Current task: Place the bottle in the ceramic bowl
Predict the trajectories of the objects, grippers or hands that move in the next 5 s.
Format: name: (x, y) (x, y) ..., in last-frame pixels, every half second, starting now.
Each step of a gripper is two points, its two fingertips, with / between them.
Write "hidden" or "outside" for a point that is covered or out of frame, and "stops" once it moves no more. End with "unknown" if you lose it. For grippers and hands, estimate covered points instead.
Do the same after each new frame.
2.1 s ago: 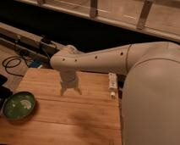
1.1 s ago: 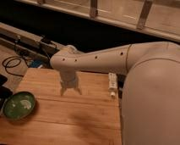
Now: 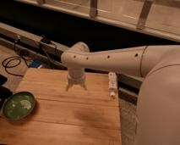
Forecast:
robot's right gripper: (68, 91)/(85, 89) (83, 81)/(99, 79) (87, 80)/(104, 78) (97, 75)/(114, 74) (110, 75)/(126, 77) (111, 77)/(126, 79) (111, 77)/(126, 79) (108, 74)/(122, 75) (106, 75)/(120, 76) (105, 80)/(118, 79) (105, 82)/(118, 81)

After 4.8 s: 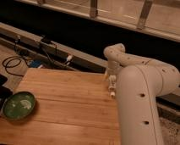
small bottle with white cap: (113, 85) (113, 85) (113, 85) (112, 85) (110, 80) (99, 76) (87, 72) (87, 71) (78, 73) (60, 78) (45, 84)
robot's right gripper: (105, 81)/(118, 81) (105, 83)/(119, 83) (106, 85)/(118, 86) (111, 85)/(113, 85) (110, 82)/(111, 82) (97, 72)/(98, 72) (88, 73)/(89, 73) (88, 73)/(89, 73) (82, 73)/(83, 72) (61, 79)/(62, 78) (48, 86)/(48, 85)

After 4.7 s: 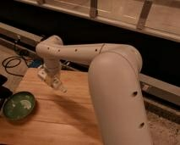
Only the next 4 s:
small bottle with white cap: (51, 81) (45, 84) (44, 85) (27, 86) (19, 95) (18, 98) (18, 98) (19, 98) (20, 103)
robot's right gripper: (53, 83)/(54, 82) (48, 86)/(49, 85) (46, 86)/(47, 85) (30, 88)/(31, 87) (21, 97)/(22, 95) (21, 101)/(22, 99) (19, 104)/(23, 97) (17, 109)/(25, 92) (17, 109)/(25, 92)

